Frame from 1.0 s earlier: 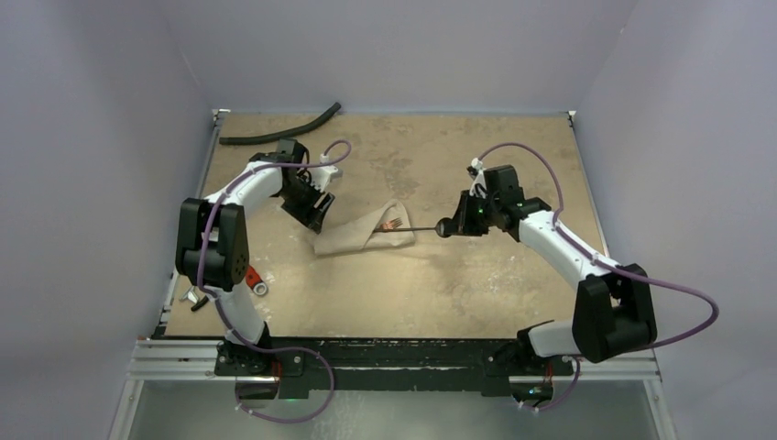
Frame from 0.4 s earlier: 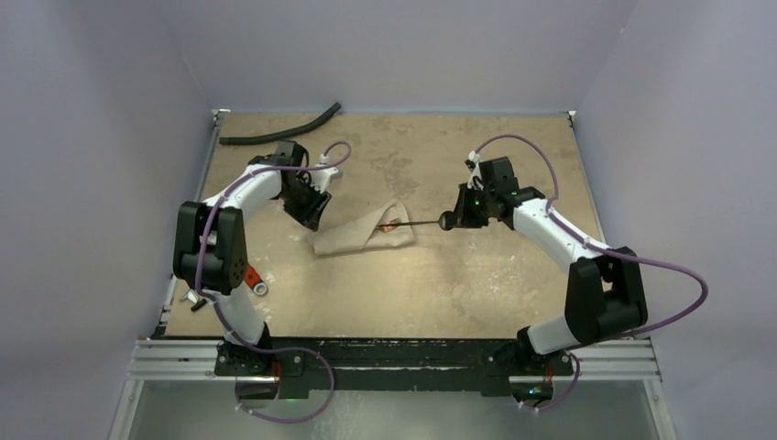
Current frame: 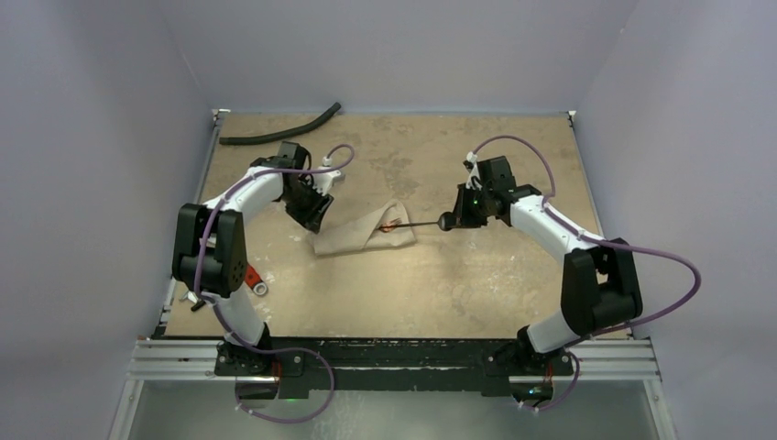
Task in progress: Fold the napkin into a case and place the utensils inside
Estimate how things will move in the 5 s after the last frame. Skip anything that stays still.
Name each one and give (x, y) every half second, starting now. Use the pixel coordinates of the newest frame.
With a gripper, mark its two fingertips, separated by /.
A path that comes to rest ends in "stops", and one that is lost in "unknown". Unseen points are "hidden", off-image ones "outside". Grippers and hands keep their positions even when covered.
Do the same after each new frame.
black spoon: (414, 224) (407, 219) (393, 222) (380, 225) (373, 226) (366, 229) stops
robot's right gripper: (449, 224)/(449, 224) (441, 220)/(441, 220) (425, 222)/(425, 222) (411, 220)/(411, 220) (406, 224)/(406, 224) (396, 225)/(398, 225) (389, 227)/(401, 227) (400, 218)/(413, 217) (400, 224)/(407, 224) (394, 223)/(400, 223) (384, 219)/(409, 216)

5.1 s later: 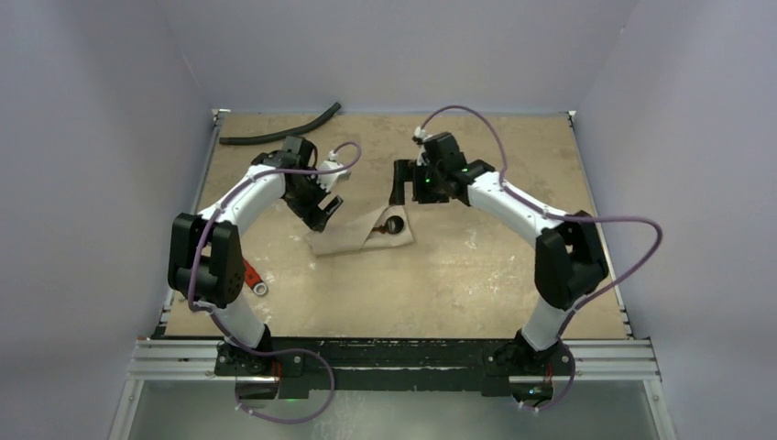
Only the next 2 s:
robot's left gripper: (304, 210)/(323, 229) (281, 178)/(310, 195) (281, 205)/(311, 214) (274, 210)/(306, 216) (273, 203)/(306, 210)
robot's right gripper: (392, 201)/(422, 200) (490, 183)/(521, 193) (517, 195)/(548, 209) (505, 196)/(538, 203) (506, 190)/(539, 197)

